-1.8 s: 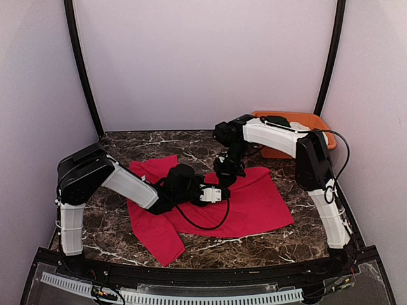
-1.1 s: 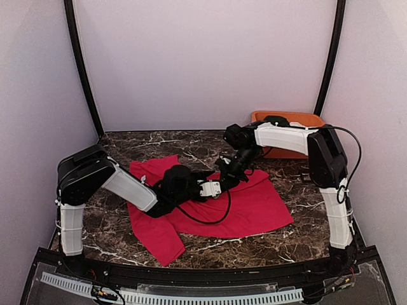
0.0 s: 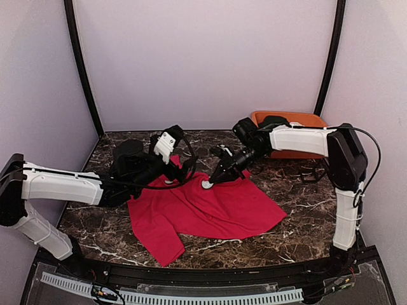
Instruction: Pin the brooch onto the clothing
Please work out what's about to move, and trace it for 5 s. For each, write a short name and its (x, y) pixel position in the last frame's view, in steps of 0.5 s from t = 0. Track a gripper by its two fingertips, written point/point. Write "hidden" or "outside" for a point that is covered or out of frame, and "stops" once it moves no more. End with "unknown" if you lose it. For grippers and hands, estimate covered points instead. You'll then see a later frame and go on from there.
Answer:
round brooch: (207, 184) (203, 171) (202, 171) (202, 171) (203, 174) (204, 176) (204, 178) stops
robot's left gripper: (175, 138)/(198, 157) (179, 157)/(188, 165) (197, 179)/(200, 181) (196, 180)/(199, 180) (195, 176)/(197, 175) (198, 175)/(199, 174) (199, 178)/(199, 176) (200, 176)/(201, 173) stops
robot's right gripper: (210, 182)/(211, 183) (207, 169)/(207, 170) (206, 169)/(206, 170) (206, 170)/(206, 170) (207, 172)/(207, 173) (207, 173)/(207, 174) (208, 176)/(208, 176) stops

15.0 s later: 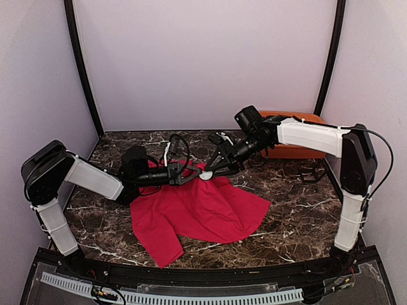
round brooch: (205, 175) (201, 175) (200, 174) (198, 175) stops
robot's left gripper: (200, 171)/(200, 170) (196, 170)/(196, 170) (195, 171)/(196, 171) (194, 171)/(194, 171) (193, 171)/(194, 171) (193, 171)/(193, 171) stops
robot's right gripper: (206, 170)/(210, 176) (201, 172)/(209, 179) (199, 169)/(207, 176) (197, 172)/(204, 177) (198, 175)/(202, 178) (197, 175)/(203, 179) (198, 172)/(204, 177) (197, 170)/(203, 175) stops

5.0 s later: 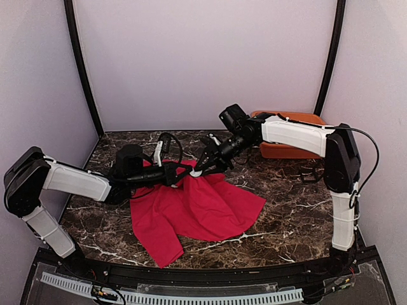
round brooch: (196, 173) (195, 173) (195, 173) (196, 173) (197, 172) (198, 170) (193, 169) (188, 169) (188, 173) (194, 182) (199, 191)
robot's left gripper: (191, 169)/(192, 169) (191, 169)/(191, 169) (191, 170)/(191, 170) (192, 170)/(192, 170) (193, 169)/(193, 169) (197, 166)/(197, 166) (198, 168)/(199, 168) (189, 170)/(194, 170) (150, 153)/(170, 155) (149, 169)/(169, 172) (149, 178)/(168, 184)
robot's right gripper: (195, 170)/(200, 174) (195, 171)/(200, 175) (195, 172)/(200, 175) (197, 173)/(200, 175) (197, 172)/(202, 174) (204, 167)/(209, 171) (204, 167)/(208, 171) (202, 163)/(206, 168) (215, 136)/(223, 142) (228, 187)/(239, 188) (216, 177)/(227, 178)

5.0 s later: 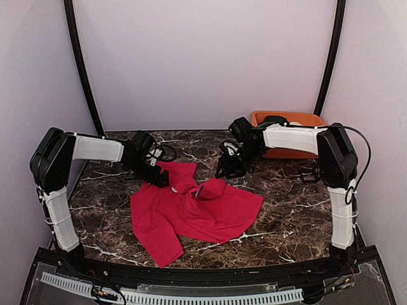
red shirt: (187, 209) (188, 207) (190, 205) (185, 203) (182, 203) (182, 203) (182, 203) (182, 203) (185, 201) (192, 201) (195, 206)
round brooch: (199, 191) hidden hidden hidden (203, 183) (203, 183) (203, 183) (203, 183) (208, 184) (218, 186) (218, 186)
robot's left gripper: (149, 178)/(168, 184) (153, 178)/(163, 182) (147, 183)/(148, 184) (125, 187)/(126, 187) (112, 173)/(128, 179) (130, 175)/(150, 186) (141, 200)/(156, 218) (141, 209)/(151, 223) (144, 216)/(145, 217) (136, 213)/(138, 217) (121, 167)/(137, 189)
robot's right gripper: (216, 177)/(227, 178) (214, 184)/(215, 184) (230, 173)/(231, 173) (259, 162)/(260, 162) (258, 161)/(266, 161) (252, 191)/(262, 191) (250, 213)/(261, 212) (255, 216)/(259, 216) (274, 216)/(275, 216) (283, 210)/(288, 212) (270, 185)/(286, 187)

